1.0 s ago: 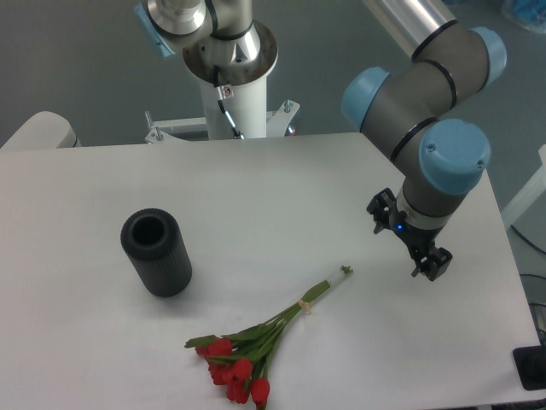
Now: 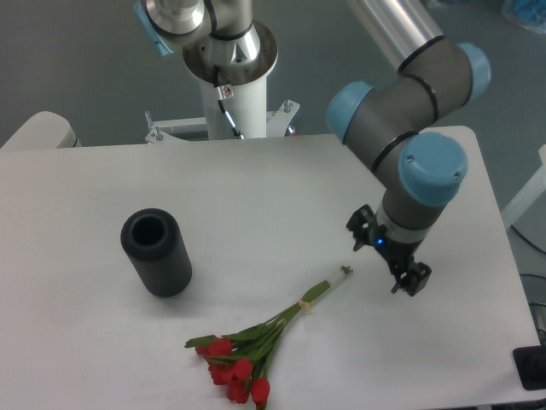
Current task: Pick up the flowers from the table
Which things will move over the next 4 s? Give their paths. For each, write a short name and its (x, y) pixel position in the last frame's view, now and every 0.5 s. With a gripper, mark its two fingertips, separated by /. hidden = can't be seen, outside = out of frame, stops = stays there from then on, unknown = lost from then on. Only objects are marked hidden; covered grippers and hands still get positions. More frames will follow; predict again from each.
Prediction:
bouquet of red tulips: (262, 342) (262, 342) (262, 342) (262, 342) (269, 339) (275, 337) (289, 331) (343, 302) (381, 279)
gripper: (396, 286)/(361, 248) (349, 318)/(314, 281) (311, 337)/(277, 303) (304, 346)/(271, 312) (292, 344)/(261, 312) (282, 336)/(272, 327) (309, 322)/(303, 317) (363, 294)/(356, 289) (405, 269)/(398, 263)

